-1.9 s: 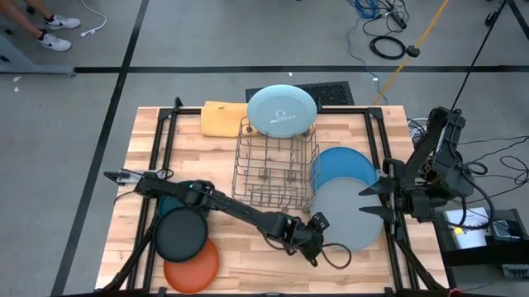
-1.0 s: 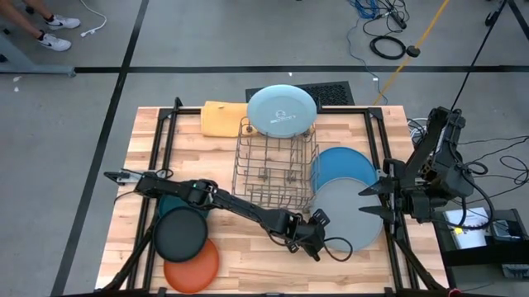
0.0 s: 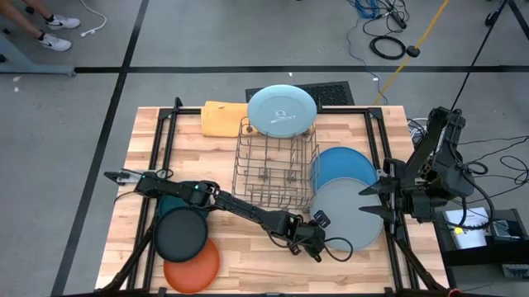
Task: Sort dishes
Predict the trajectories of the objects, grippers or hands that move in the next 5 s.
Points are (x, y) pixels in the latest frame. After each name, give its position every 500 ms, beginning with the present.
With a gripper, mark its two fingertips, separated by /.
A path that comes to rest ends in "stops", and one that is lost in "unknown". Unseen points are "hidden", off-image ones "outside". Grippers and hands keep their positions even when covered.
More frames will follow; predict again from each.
large gray plate: (347, 214) (349, 221) (352, 224) (356, 221) (354, 210) (321, 157) (303, 118) (289, 113) (283, 121) stops
robot's left gripper: (322, 232)/(319, 235) (320, 238)/(320, 238) (327, 245)/(327, 245) (335, 253)/(335, 253) (322, 242)/(322, 242) (291, 181)/(291, 181) (269, 126)/(269, 126) (265, 109)/(265, 109) (266, 111)/(266, 111) (265, 114)/(265, 114) (268, 111)/(267, 112)
robot's right gripper: (360, 209)/(360, 195) (360, 209)/(360, 195) (365, 211)/(365, 197) (376, 220)/(375, 206) (395, 241)/(394, 228) (395, 241)/(393, 227) (385, 233)/(385, 219) (376, 222)/(378, 208) stops

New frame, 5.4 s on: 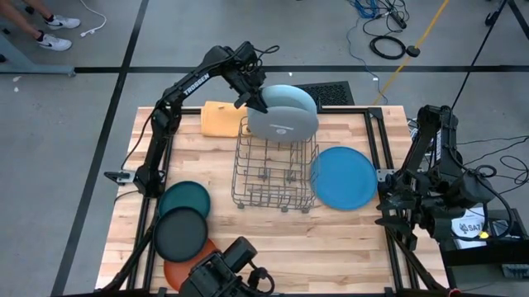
robot's left gripper: (268, 111)/(267, 112) (262, 102)/(261, 105) (272, 130)/(270, 133) (276, 104)/(276, 108) (315, 144)/(314, 148) (345, 200)/(340, 216) (342, 212)/(340, 225) (319, 172)/(321, 188) (261, 121)/(269, 139) (254, 124)/(261, 143) (253, 125)/(260, 143)
robot's right gripper: (376, 222)/(378, 209) (377, 222)/(378, 209) (377, 222)/(378, 208) (377, 222)/(378, 208) (377, 221)/(378, 208) (378, 220)/(379, 206) (373, 212)/(375, 198) (362, 185)/(366, 173) (324, 210)/(324, 197) (324, 203)/(326, 193) (331, 210)/(333, 202)

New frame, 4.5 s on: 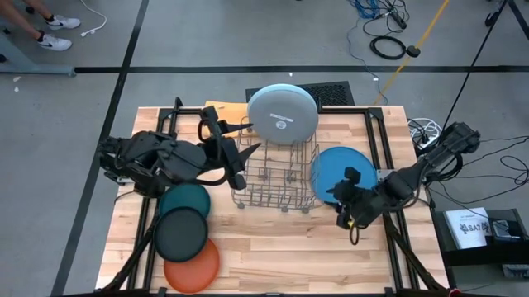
bright blue plate: (344, 178) (344, 178) (344, 178) (341, 177) (337, 175) (332, 173) (318, 176) (304, 178) (295, 165) (290, 132) (283, 119)
robot's left gripper: (254, 124)/(261, 143) (253, 125)/(260, 143) (253, 126)/(260, 143) (253, 126)/(260, 144) (258, 133)/(264, 151) (270, 147)/(271, 165) (275, 161)/(269, 176) (274, 167)/(270, 176) (264, 167)/(264, 168) (259, 135)/(258, 136) (255, 117)/(255, 118)
robot's right gripper: (324, 203)/(326, 193) (331, 210)/(333, 202) (332, 208)/(335, 201) (332, 210)/(332, 210) (334, 206)/(334, 206) (329, 207)/(329, 207) (315, 211)/(315, 211) (311, 215)/(311, 215) (310, 208)/(311, 199) (311, 206)/(315, 189) (320, 208)/(324, 191)

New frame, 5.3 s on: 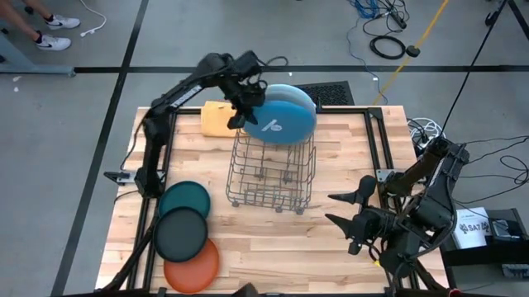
robot's left gripper: (257, 123)/(257, 123) (261, 125)/(261, 125) (264, 118)/(262, 124) (258, 105)/(257, 115) (265, 99)/(264, 110) (263, 96)/(264, 108) (249, 113)/(250, 127) (240, 180)/(240, 194) (199, 233)/(200, 246) (199, 254)/(201, 267) (192, 252)/(196, 264)

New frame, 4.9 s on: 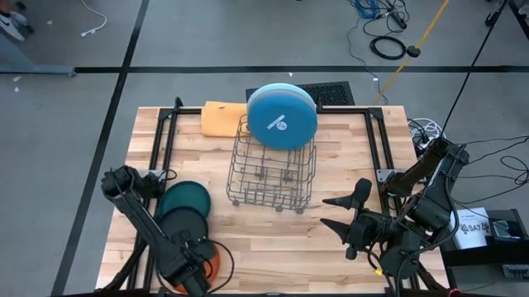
small black plate: (180, 234) (180, 234) (199, 229) (218, 223) (244, 207) (298, 146) (282, 135) (273, 138) (272, 153) (273, 162) (274, 162)
robot's left gripper: (192, 252)/(196, 265) (191, 248)/(194, 259) (190, 255)/(191, 255) (195, 257)/(195, 257) (240, 245)/(240, 245) (281, 174)/(281, 174) (257, 146)/(257, 146) (255, 142)/(255, 142) (247, 157)/(247, 157) (247, 164)/(247, 164) (247, 165)/(247, 165)
robot's right gripper: (320, 218)/(322, 200) (319, 219)/(322, 201) (319, 219)/(321, 201) (318, 220)/(321, 202) (318, 220)/(321, 202) (320, 224)/(323, 206) (327, 231)/(328, 214) (318, 201)/(323, 185) (301, 164)/(302, 147) (294, 162)/(291, 148) (289, 167)/(287, 163)

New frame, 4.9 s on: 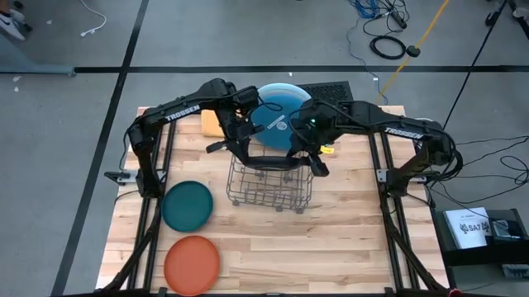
small black plate: (273, 163) (280, 161) (280, 154) (281, 149) (280, 148) (279, 147) (279, 145) (279, 141) stops
robot's left gripper: (247, 165)/(247, 165) (254, 153)/(248, 155) (245, 115)/(238, 124) (225, 105)/(219, 117) (231, 105)/(225, 117) (230, 107)/(224, 119) (230, 108)/(224, 119) (231, 109)/(224, 120) (232, 109)/(226, 120) (233, 98)/(233, 108) (221, 164)/(224, 172)
robot's right gripper: (289, 167)/(286, 158) (297, 170)/(297, 170) (292, 165)/(292, 165) (289, 150)/(289, 150) (288, 151)/(288, 150) (286, 149)/(284, 145) (283, 141)/(282, 133) (278, 141)/(276, 131) (285, 137)/(284, 128) (271, 152)/(269, 142) (277, 193)/(271, 182)

